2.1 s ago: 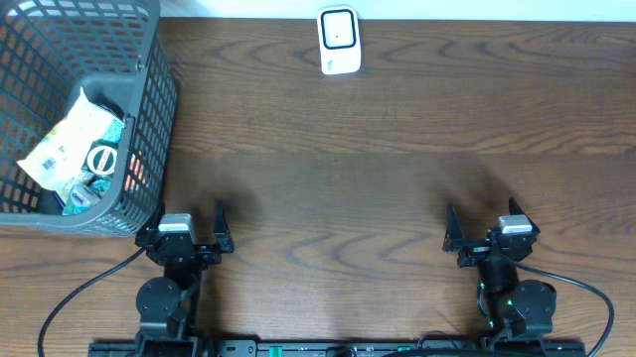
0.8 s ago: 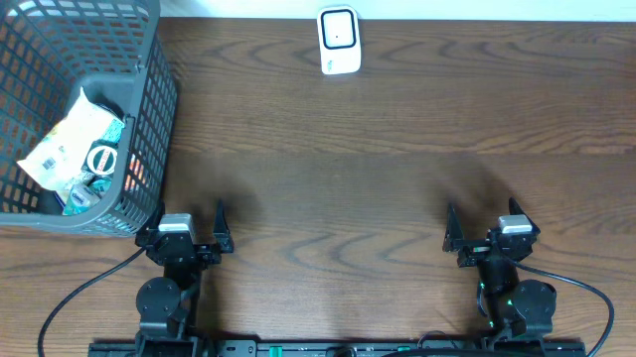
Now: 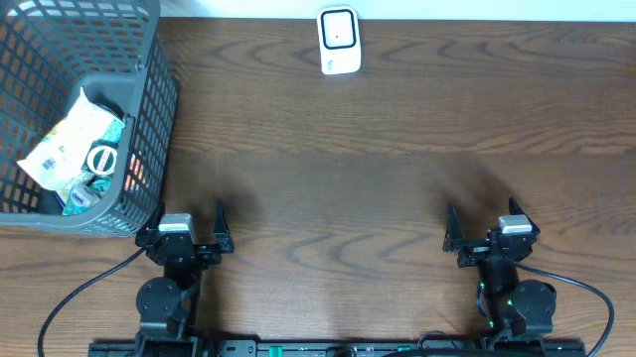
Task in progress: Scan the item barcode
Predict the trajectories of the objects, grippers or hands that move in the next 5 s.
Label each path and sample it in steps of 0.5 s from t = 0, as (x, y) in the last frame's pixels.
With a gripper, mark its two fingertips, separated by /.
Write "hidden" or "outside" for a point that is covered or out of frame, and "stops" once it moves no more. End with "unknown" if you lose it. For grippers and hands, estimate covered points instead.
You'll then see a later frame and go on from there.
robot's left gripper: (164, 204)/(216, 200) (164, 204)/(216, 200) (176, 198)/(226, 199) (174, 185)/(233, 213) (188, 112)/(249, 142) (55, 11)/outside (19, 76)/(64, 41) (49, 115)/(89, 84) (69, 119)/(109, 96) (65, 122)/(104, 99) (40, 101)/(81, 65)

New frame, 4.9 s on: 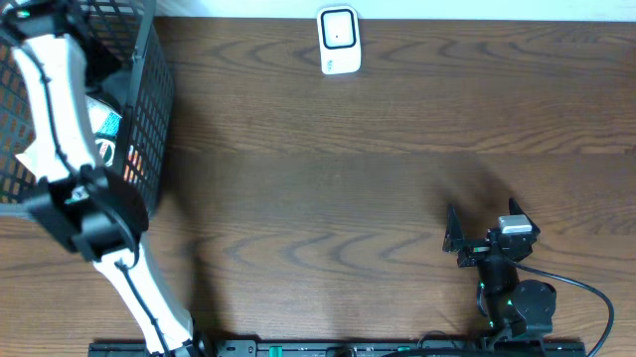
white snack bag: (67, 138) (67, 138) (67, 138) (67, 140) (59, 132) (26, 81) (135, 63) (272, 99) (336, 135) (353, 163) (370, 191)
robot's left gripper: (54, 106)/(94, 74) (45, 130)/(84, 96) (71, 140)/(104, 109) (89, 135)/(100, 126) (86, 128)/(87, 127) (17, 80)/(19, 77) (127, 51)/(129, 50) (322, 103)/(325, 103) (361, 146)/(373, 149) (354, 138)/(373, 141) (359, 190)/(363, 191)

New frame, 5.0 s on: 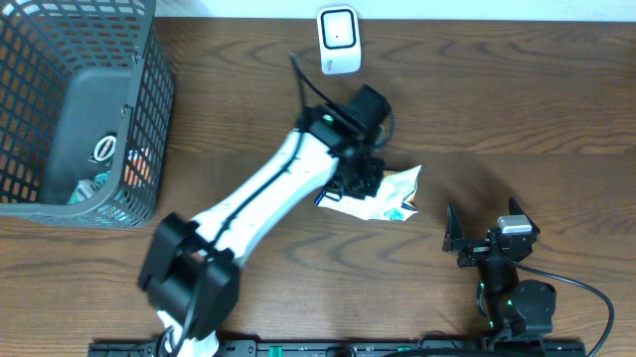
white snack bag: (370, 191) (366, 186) (333, 177) (335, 178) (333, 172) (333, 172) (332, 169) (332, 169) (338, 167) (331, 172) (331, 173)
robot's left gripper: (359, 190)/(363, 191) (344, 181)/(346, 181) (310, 144)/(312, 144) (346, 179)/(348, 179) (349, 150)/(351, 150) (311, 161)/(313, 161) (272, 161)/(274, 160) (335, 155)/(337, 155) (369, 168)/(371, 168) (323, 130)/(325, 129) (310, 193)/(312, 193)

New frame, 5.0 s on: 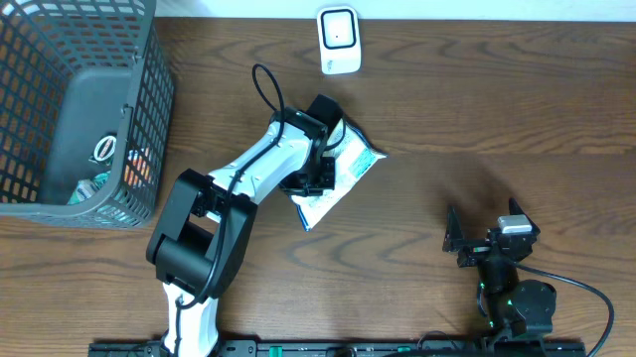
white snack bag: (331, 173) (330, 173) (330, 173) (327, 174) (324, 174) (320, 169) (313, 162) stops
robot's left gripper: (310, 193)/(312, 193) (303, 149)/(305, 149) (354, 169)/(356, 169) (343, 159)/(350, 159) (317, 173)/(332, 173) (292, 162)/(321, 164) (256, 93)/(294, 91) (173, 3)/outside outside (36, 183)/(57, 151) (61, 200)/(81, 171)

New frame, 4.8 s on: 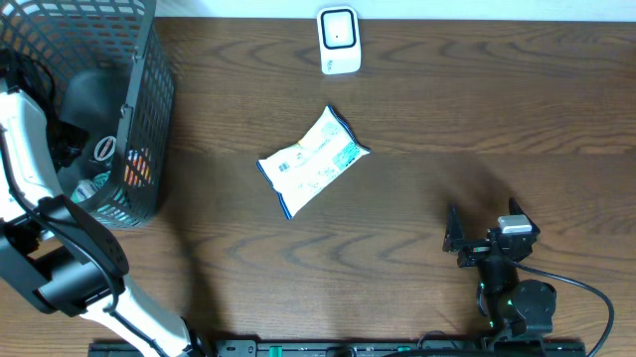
white snack bag: (313, 162) (313, 162) (313, 162) (313, 162) (313, 162) (313, 162) (316, 161) (335, 159) (361, 159) stops
small teal tissue pack: (82, 192) (82, 192) hidden hidden hidden (270, 114) (256, 173) (278, 173) (296, 154) (280, 134) (295, 134)
robot's left gripper: (52, 191)/(72, 160) (73, 212)/(97, 186) (89, 204)/(91, 202) (41, 132)/(43, 129) (82, 37)/(85, 34) (274, 123)/(278, 122) (251, 174)/(254, 174) (290, 168)/(293, 167) (296, 142)/(299, 142) (271, 124)/(285, 123) (255, 78)/(281, 76)

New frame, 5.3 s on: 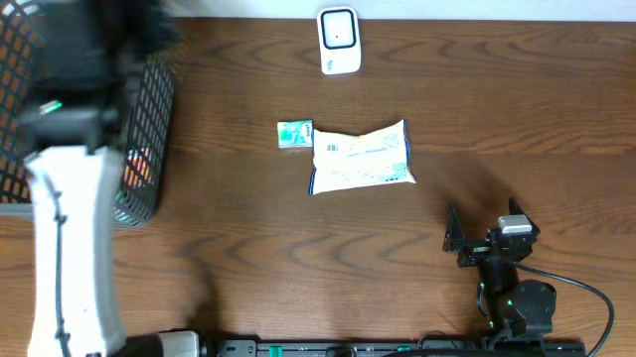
teal pouch: hidden (97, 185) (97, 185) (97, 185) hidden hidden hidden hidden (273, 71) (282, 107) (292, 153)
robot's left gripper: (100, 16)/outside outside/(23, 89) (48, 161)/(85, 142) (64, 186)/(103, 168) (82, 208)/(117, 188) (101, 208)/(118, 197) (46, 138)/(55, 130) (11, 8)/outside (258, 49)/(270, 48) (276, 139)/(289, 139) (283, 165)/(295, 162)

